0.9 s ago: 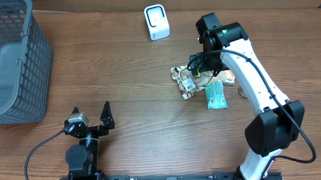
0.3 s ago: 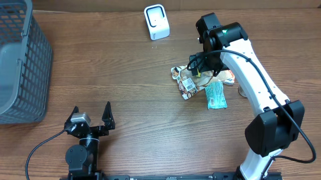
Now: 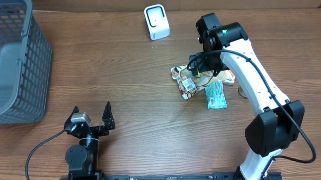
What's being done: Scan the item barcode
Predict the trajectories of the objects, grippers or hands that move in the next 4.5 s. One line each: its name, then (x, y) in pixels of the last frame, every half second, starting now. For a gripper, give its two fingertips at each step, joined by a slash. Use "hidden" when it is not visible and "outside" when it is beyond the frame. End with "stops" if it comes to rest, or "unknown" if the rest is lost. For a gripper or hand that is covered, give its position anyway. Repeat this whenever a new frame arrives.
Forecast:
robot's right gripper: (196, 72)/(221, 68) (196, 71)/(221, 67) (215, 57)/(249, 53) (277, 129)/(320, 122) (275, 152)/(315, 147) (253, 114)/(288, 104) (223, 104)/(249, 95) (214, 108)/(239, 100) stops

